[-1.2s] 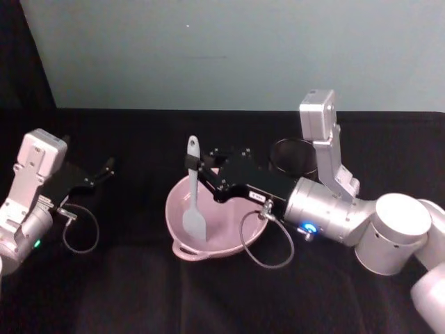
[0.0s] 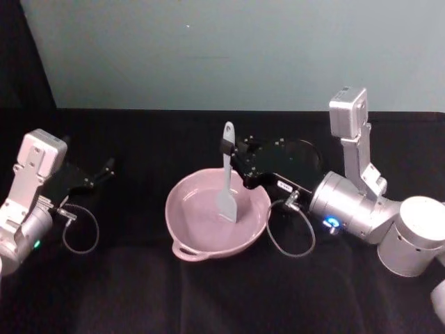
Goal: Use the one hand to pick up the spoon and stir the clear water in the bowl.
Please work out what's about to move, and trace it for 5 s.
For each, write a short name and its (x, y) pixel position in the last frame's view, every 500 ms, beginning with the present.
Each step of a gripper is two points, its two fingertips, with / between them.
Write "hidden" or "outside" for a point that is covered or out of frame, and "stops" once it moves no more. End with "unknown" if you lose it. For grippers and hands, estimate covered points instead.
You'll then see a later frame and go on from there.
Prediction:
light gray spatula: (227, 178) (225, 169) (229, 154) (245, 134) (256, 124) (268, 112) (297, 99) (316, 98) (319, 111) (314, 125) (308, 137)
robot's right gripper: (223, 146)/(227, 141) (218, 139)/(222, 135) (232, 112)/(236, 109) (252, 92)/(257, 89) (268, 78)/(273, 77) (283, 66)/(288, 65) (317, 49)/(322, 48) (341, 53)/(346, 52) (335, 71)/(339, 71) (324, 94)/(329, 94) (319, 101)/(324, 101)

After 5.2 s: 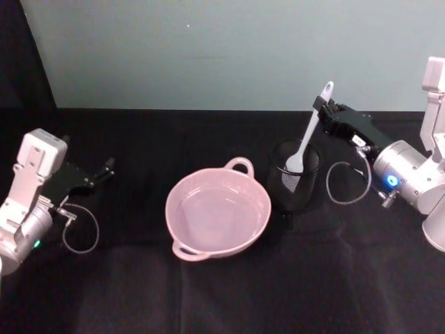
robot's right gripper: (317, 103)/(321, 103) (316, 108)/(320, 107) (309, 106)/(324, 105) (302, 107)/(331, 104) (309, 112)/(342, 109) (334, 136)/(369, 134) (361, 147)/(400, 142) (364, 151)/(402, 146) stops

